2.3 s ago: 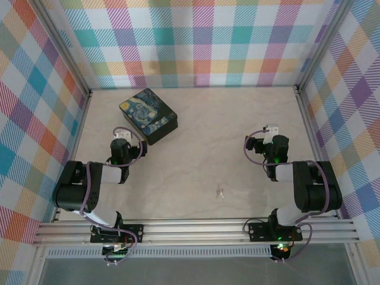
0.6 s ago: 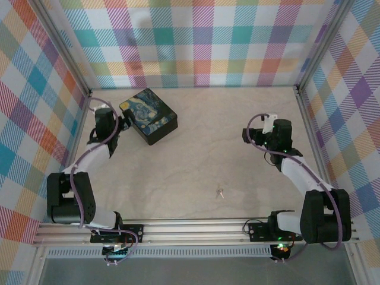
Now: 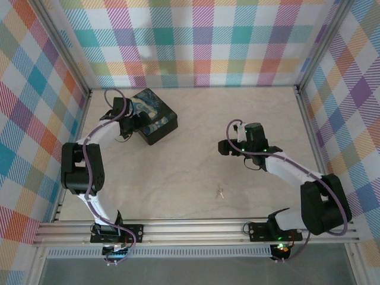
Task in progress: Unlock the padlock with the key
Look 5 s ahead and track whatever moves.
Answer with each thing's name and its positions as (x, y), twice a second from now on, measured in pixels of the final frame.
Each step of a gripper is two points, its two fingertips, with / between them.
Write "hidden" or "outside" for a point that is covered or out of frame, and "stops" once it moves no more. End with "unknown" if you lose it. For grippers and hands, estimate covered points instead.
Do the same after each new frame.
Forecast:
dark box with Starry Night lid: (148, 116) (169, 119) (188, 127) (185, 133) (178, 134) stops
robot's left gripper: (132, 131)/(147, 121) (147, 128)/(157, 125) (174, 135)/(184, 136) (156, 127)/(171, 124) (140, 136)/(157, 131) (147, 152)/(163, 147) (163, 161)/(180, 159) (167, 162)/(184, 161) (166, 163)/(183, 162) (174, 171)/(190, 170) (194, 178)/(206, 169)
robot's right gripper: (220, 145)/(235, 143) (215, 144)/(230, 143) (207, 130)/(221, 129) (195, 144)/(207, 143) (179, 154)/(190, 155) (218, 184)/(225, 185) (219, 189)/(226, 190) (216, 189)/(222, 190) (220, 190)/(221, 190) stops

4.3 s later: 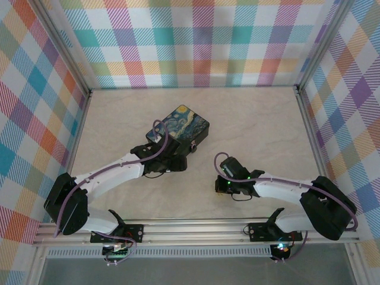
small silver keys on a ring: (220, 192) hidden hidden (213, 185) (210, 181) (208, 178) (205, 174) (206, 162) (207, 158) stops
robot's left gripper: (166, 165)/(183, 164) (186, 175)/(200, 170) (197, 179)/(208, 169) (203, 181)/(211, 173) (206, 178)/(210, 174) (207, 175)/(207, 174) (202, 168)/(202, 168) (207, 151)/(207, 151) (207, 148)/(207, 148) stops
robot's right gripper: (217, 187)/(217, 187) (219, 187)/(220, 187) (218, 186)/(218, 186) (213, 181)/(213, 181) (211, 179)/(211, 179) (210, 176)/(210, 176) (209, 172)/(216, 173) (206, 160)/(211, 161) (205, 156)/(208, 156) stops

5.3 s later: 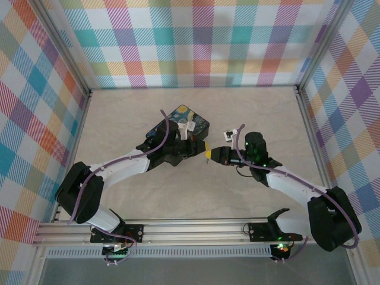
robot's left gripper: (208, 147)/(208, 147) (209, 143)/(209, 143) (204, 146)/(208, 144) (200, 152)/(203, 152) (200, 154)/(202, 154) (202, 152)/(202, 152) (202, 146)/(202, 146) (198, 148)/(202, 147) (200, 150)/(202, 149) (201, 150)/(201, 150) (200, 145)/(200, 145)

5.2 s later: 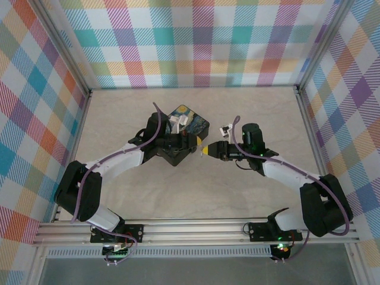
small silver keys on a ring: (202, 151) (202, 145) (201, 146) (200, 144) (197, 144) (201, 148) (204, 151) (210, 154) (219, 157) (220, 159) (219, 160)
robot's left gripper: (200, 142)/(200, 142) (200, 137)/(200, 137) (201, 137)/(201, 137) (199, 136)/(199, 136) (199, 134)/(199, 134) (199, 134)/(199, 134) (192, 139)/(197, 135) (184, 154)/(195, 149) (189, 157)/(201, 151) (191, 153)/(202, 147) (190, 150)/(198, 145)
robot's right gripper: (204, 150)/(207, 152) (204, 142)/(206, 144) (202, 142)/(204, 144) (201, 141)/(203, 143) (200, 142)/(201, 143) (200, 142)/(200, 142) (204, 148)/(204, 149) (212, 158)/(212, 158) (222, 157)/(222, 157) (222, 159)/(222, 159) (222, 160)/(222, 160)

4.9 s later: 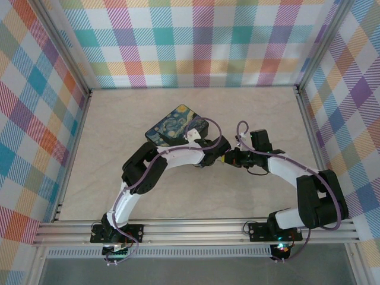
dark box with Starry Night lid: (177, 134) (176, 133) (174, 131) (173, 131) (173, 131) (173, 130) (172, 129) (170, 129) (170, 128) (173, 128) (176, 128)
small silver keys on a ring: (220, 160) (219, 161) (219, 162) (221, 159) (222, 157) (222, 156) (221, 157) (221, 159) (219, 160) (211, 162) (203, 164)
robot's left gripper: (190, 150)/(199, 145) (191, 149)/(195, 147) (184, 151)/(186, 150) (187, 146)/(198, 139) (186, 146)/(196, 141) (185, 145)/(194, 140) (185, 146)/(191, 143) (184, 146)/(188, 144) (182, 147)/(186, 145) (185, 150)/(189, 149) (192, 146)/(193, 146)
robot's right gripper: (223, 160)/(223, 160) (222, 163)/(222, 163) (222, 164)/(222, 164) (223, 160)/(223, 160) (225, 158)/(225, 158) (224, 158)/(224, 158) (224, 157)/(224, 157) (224, 158)/(224, 158) (220, 164)/(220, 164) (211, 166)/(211, 166) (205, 165)/(205, 165)

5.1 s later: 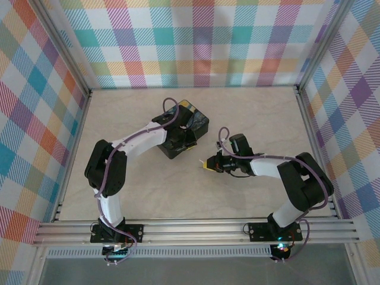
dark box with Starry Night lid: (177, 128) (177, 128) (177, 128) (177, 128) (176, 127) (175, 126) (174, 126) (175, 128) (182, 133) (185, 138) (186, 140)
small silver keys on a ring: (202, 164) (211, 158) (218, 158) (223, 157) (223, 157) (223, 160) (223, 159) (224, 160) (224, 161) (219, 163) (204, 169)
robot's left gripper: (191, 146)/(193, 145) (186, 148)/(198, 144) (187, 146)/(197, 140) (188, 146)/(197, 141) (187, 145)/(195, 141) (183, 146)/(188, 144) (182, 146)/(186, 145) (178, 146)/(183, 145) (181, 151)/(186, 151) (183, 155)/(189, 154) (187, 158)/(192, 156)
robot's right gripper: (205, 166)/(205, 166) (215, 159)/(215, 159) (222, 160)/(222, 160) (225, 159)/(225, 159) (225, 159)/(225, 159) (225, 161)/(225, 161) (226, 161)/(226, 161) (227, 162)/(227, 162) (227, 162)/(227, 162) (223, 164)/(223, 164) (204, 171)/(204, 171)

